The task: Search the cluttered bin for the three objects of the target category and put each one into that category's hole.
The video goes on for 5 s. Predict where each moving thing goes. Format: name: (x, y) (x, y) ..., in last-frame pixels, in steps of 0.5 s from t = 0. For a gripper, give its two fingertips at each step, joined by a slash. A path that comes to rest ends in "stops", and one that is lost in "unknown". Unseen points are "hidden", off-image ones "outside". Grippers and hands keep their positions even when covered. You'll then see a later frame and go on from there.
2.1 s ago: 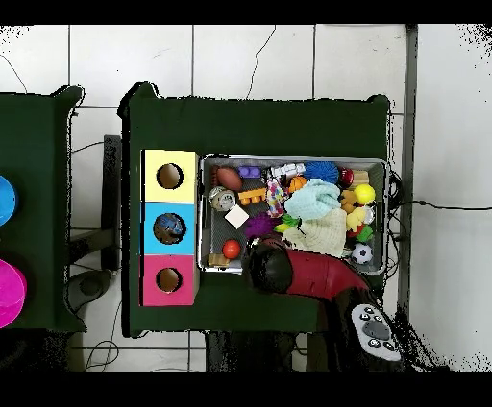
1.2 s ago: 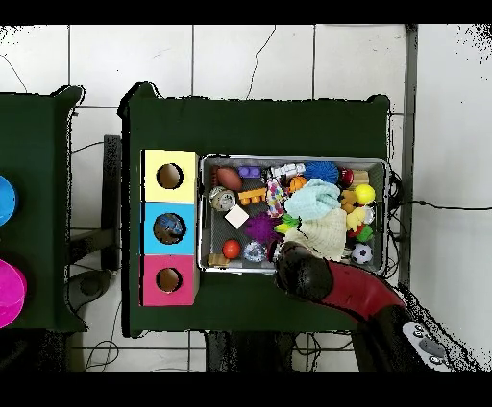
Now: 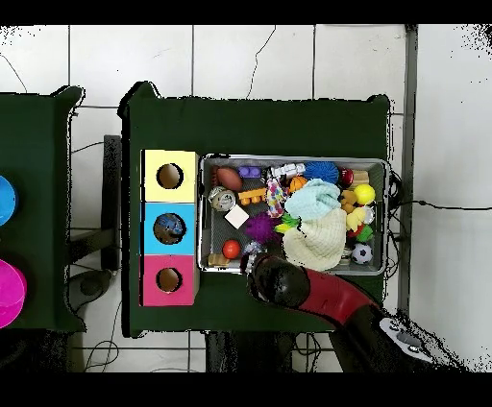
shiny silver ball: (254, 251) (252, 250) (248, 247) (248, 246) (250, 247) (250, 243) (251, 237) (254, 232) hidden hidden hidden
red ball: (231, 249) (231, 249) (228, 247) (225, 247) (226, 245) (224, 246) stops
gripper: (250, 257)/(264, 260) (245, 257)/(258, 260) (243, 254)/(256, 257) (243, 253)/(256, 256) (246, 253)/(259, 255) (252, 252)/(253, 252) (257, 247)/(257, 247) (262, 238)/(262, 238) (272, 231)/(272, 231) (269, 229)/(269, 229) (259, 232)/(266, 233)

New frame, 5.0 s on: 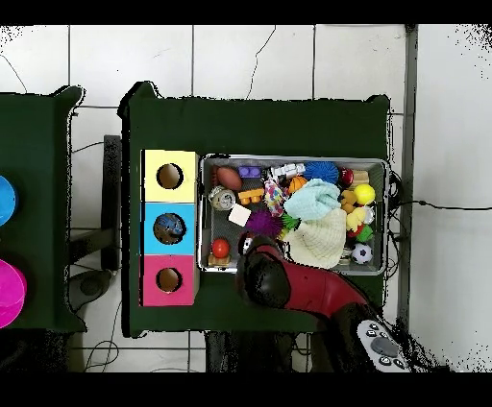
gripper: (256, 232)/(269, 234) (257, 241)/(272, 244) (266, 253)/(280, 257) (272, 258)/(286, 262) (271, 258)/(284, 263) (262, 260)/(275, 265) (256, 265)/(268, 270) stops

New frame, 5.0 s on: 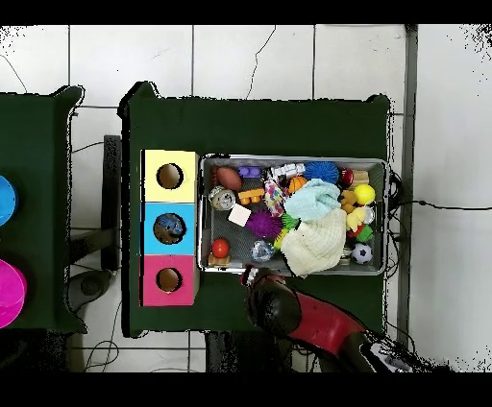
gripper: (255, 266)/(269, 270) (259, 261)/(273, 266) (266, 256)/(280, 260) (269, 258)/(283, 262) (272, 260)/(285, 265) (269, 257)/(282, 262) (262, 256)/(275, 261) (260, 253)/(273, 258) (261, 249)/(272, 252) (262, 249)/(268, 250) (259, 245)/(265, 247)

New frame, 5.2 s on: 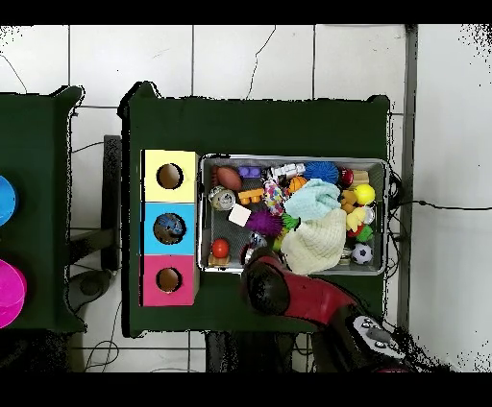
shiny silver ball: (258, 242) (264, 238) (251, 241) (234, 240) hidden hidden (197, 218) (195, 221) (193, 222) (183, 224) (172, 229)
gripper: (259, 244)/(266, 245) (269, 240)/(276, 241) (258, 244)/(264, 246) (229, 246)/(237, 248) (218, 229)/(226, 230) (211, 221)/(219, 222) (202, 220)/(210, 222) (198, 224)/(206, 227) (200, 224)/(207, 227) (178, 230)/(185, 233) (174, 235)/(181, 238)

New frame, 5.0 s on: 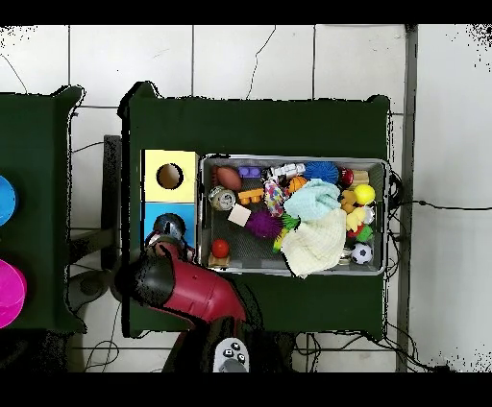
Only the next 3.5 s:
gripper: (175, 235)/(182, 238) (175, 229)/(189, 236) (174, 231)/(188, 237) (173, 232)/(188, 239) (162, 238)/(177, 245) (160, 238)/(176, 245) (189, 241)/(204, 249) (231, 241)/(245, 249)

